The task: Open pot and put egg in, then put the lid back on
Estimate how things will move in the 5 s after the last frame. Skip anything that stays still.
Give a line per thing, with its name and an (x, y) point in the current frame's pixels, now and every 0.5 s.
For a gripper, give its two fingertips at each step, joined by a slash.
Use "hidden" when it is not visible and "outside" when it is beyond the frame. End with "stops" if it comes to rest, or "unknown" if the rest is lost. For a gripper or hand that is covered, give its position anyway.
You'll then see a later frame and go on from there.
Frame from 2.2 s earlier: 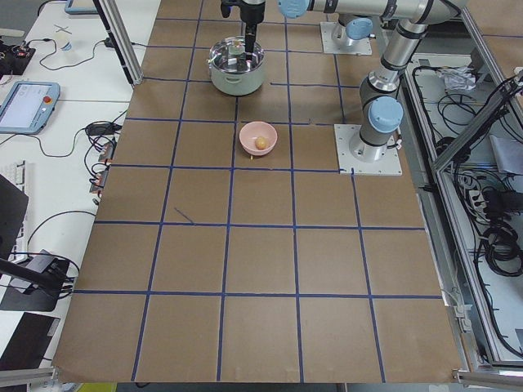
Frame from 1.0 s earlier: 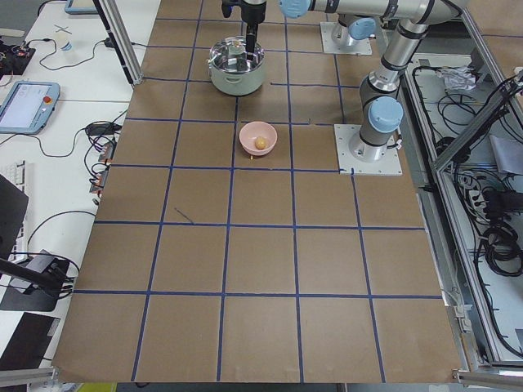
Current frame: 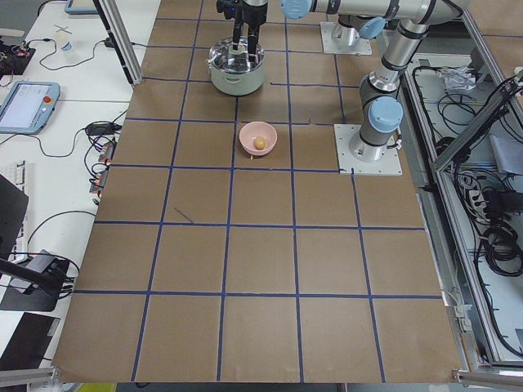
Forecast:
glass pot lid: (236, 53) (236, 53) (236, 53) (234, 47) (234, 30) (234, 11) (237, 1) stops
robot's left gripper: (252, 62)/(254, 46) (252, 62)/(254, 46) (252, 62)/(254, 47) (252, 63)/(254, 47) (252, 63)/(254, 47) (253, 67)/(254, 51) (263, 92)/(264, 76) (268, 118)/(268, 100) (267, 133)/(267, 115) (263, 143)/(263, 126) (264, 147)/(264, 130)
robot's right gripper: (235, 50)/(238, 39) (235, 51)/(238, 41) (235, 50)/(237, 44) (234, 44)/(235, 38) (231, 19)/(233, 14) (233, 1)/outside outside outside outside outside outside

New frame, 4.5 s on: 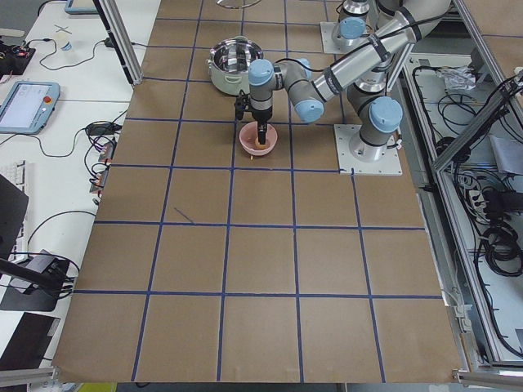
brown egg: (260, 143) (260, 143) (260, 143) (260, 143) (260, 143) (260, 143) (260, 143) (259, 142) (258, 141) (255, 134) (252, 125)
robot's left gripper: (263, 143)/(263, 126) (264, 147)/(264, 130) (263, 148)/(264, 131) (259, 150)/(261, 133) (258, 151)/(259, 134) (259, 152)/(260, 135) (259, 151)/(260, 138) (259, 150)/(260, 139) (258, 149)/(259, 138) (257, 146)/(258, 135) (250, 126)/(252, 116)

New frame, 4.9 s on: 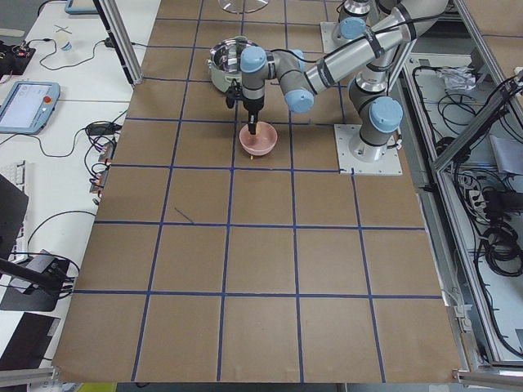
glass pot lid: (244, 1) hidden hidden hidden hidden (243, 8) (239, 24) (235, 39) (233, 45) (232, 47) (232, 49)
brown egg: (253, 128) (247, 102) (241, 76) (235, 53) (236, 56) stops
robot's left gripper: (253, 132)/(254, 122) (236, 86)/(237, 76) (226, 59)/(230, 51) (230, 57)/(235, 50) (231, 56)/(238, 45) (245, 51)/(253, 38) (256, 60)/(259, 45) stops
robot's right gripper: outside outside outside outside outside (243, 1)/outside (241, 22)/(243, 16) (236, 36)/(238, 30) (231, 41)/(234, 35) stops

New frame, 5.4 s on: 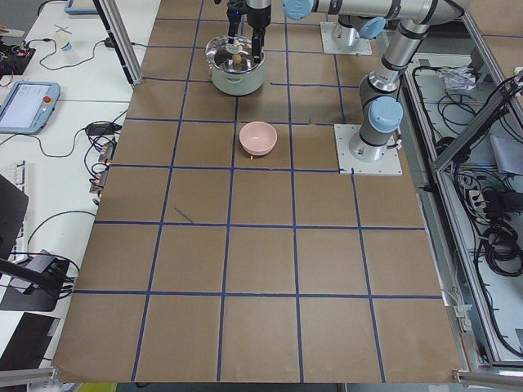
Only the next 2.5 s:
robot's right gripper: (231, 44)/(234, 35) (230, 40)/(233, 30) (226, 27)/(228, 16) (233, 0)/outside outside outside

